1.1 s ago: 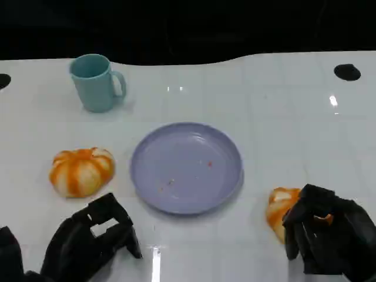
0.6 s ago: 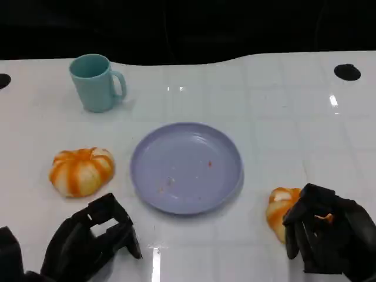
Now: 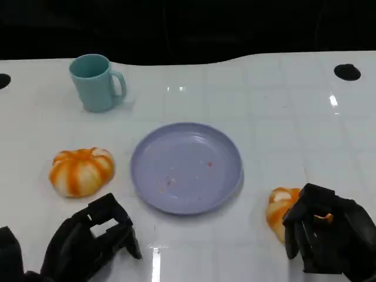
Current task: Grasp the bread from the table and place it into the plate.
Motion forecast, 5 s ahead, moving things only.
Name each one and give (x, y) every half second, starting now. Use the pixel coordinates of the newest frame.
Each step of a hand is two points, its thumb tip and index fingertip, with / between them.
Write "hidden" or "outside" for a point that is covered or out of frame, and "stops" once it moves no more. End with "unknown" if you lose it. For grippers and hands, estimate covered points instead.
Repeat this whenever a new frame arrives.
orange striped bread bun: (300, 216) (300, 216) (300, 216) (300, 216) (300, 216) (300, 216) (299, 215) (296, 213) (299, 216) (301, 213) (287, 186)
right robot hand: (298, 224)/(290, 258) (296, 218)/(283, 242) (288, 226)/(276, 209) (291, 243)/(269, 180) (301, 254)/(269, 180) (306, 256)/(266, 186) (305, 251)/(268, 189) (305, 243)/(275, 194) (310, 239)/(286, 204) (317, 234)/(292, 209) (306, 207)/(280, 187)

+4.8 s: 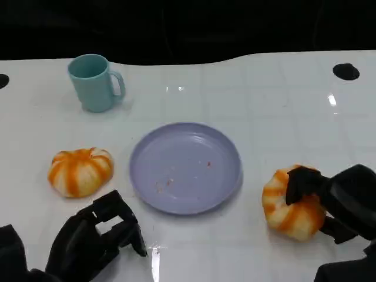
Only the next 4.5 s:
orange striped bread bun: (295, 202) (274, 162) (229, 138) (203, 139) (191, 153) (191, 177) (190, 186) stops
right robot hand: (315, 222)/(288, 204) (293, 184)/(268, 163) (243, 154)/(226, 129) (219, 153)/(198, 126) (211, 169)/(184, 137) (207, 183)/(180, 137) (214, 197)/(188, 153) (229, 213)/(206, 178) (248, 230)/(230, 209) (275, 248)/(263, 250)

